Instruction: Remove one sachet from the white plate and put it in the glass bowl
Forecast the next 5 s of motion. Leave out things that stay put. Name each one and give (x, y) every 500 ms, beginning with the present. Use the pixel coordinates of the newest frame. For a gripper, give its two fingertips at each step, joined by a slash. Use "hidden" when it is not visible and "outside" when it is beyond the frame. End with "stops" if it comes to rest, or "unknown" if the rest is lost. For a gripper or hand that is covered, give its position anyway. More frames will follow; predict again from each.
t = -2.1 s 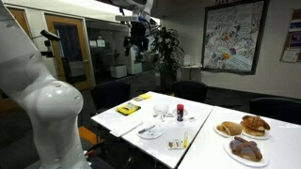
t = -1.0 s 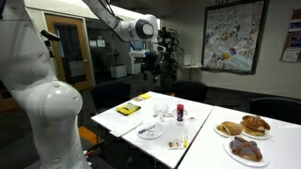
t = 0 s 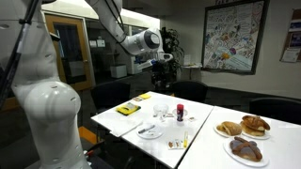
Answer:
gripper: (168, 91)/(158, 92) (169, 90)/(159, 91) (163, 92)/(154, 92) (155, 94)/(148, 90) (146, 99)/(140, 94) (146, 98)/(140, 93) (146, 98)/(140, 93) (143, 99)/(138, 93) (143, 104)/(139, 99) (148, 112)/(143, 107) (153, 120)/(148, 115)

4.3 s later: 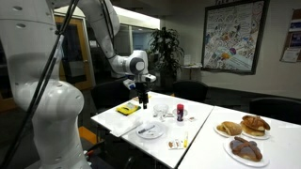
gripper: (146, 108)/(141, 103) (151, 116)/(146, 112) (153, 123)/(148, 118) (154, 128)/(149, 122) (154, 129)/(149, 122) (155, 132)/(151, 124) (157, 133)/(154, 126) (155, 133)/(152, 126) (155, 130)/(153, 125) (155, 127)/(155, 127) (157, 129)/(157, 128)

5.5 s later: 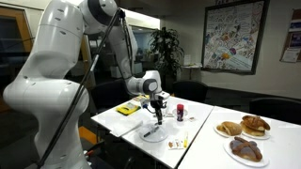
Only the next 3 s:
small white sachet: (158, 124) (163, 115) (166, 104) (166, 104) (165, 104) (162, 104) (161, 110)
gripper: (161, 124)/(160, 123) (167, 113)/(166, 112) (168, 102)/(167, 102) (169, 103)/(168, 103) (167, 103)/(166, 103) (164, 101)/(163, 101) (164, 104)/(159, 103)

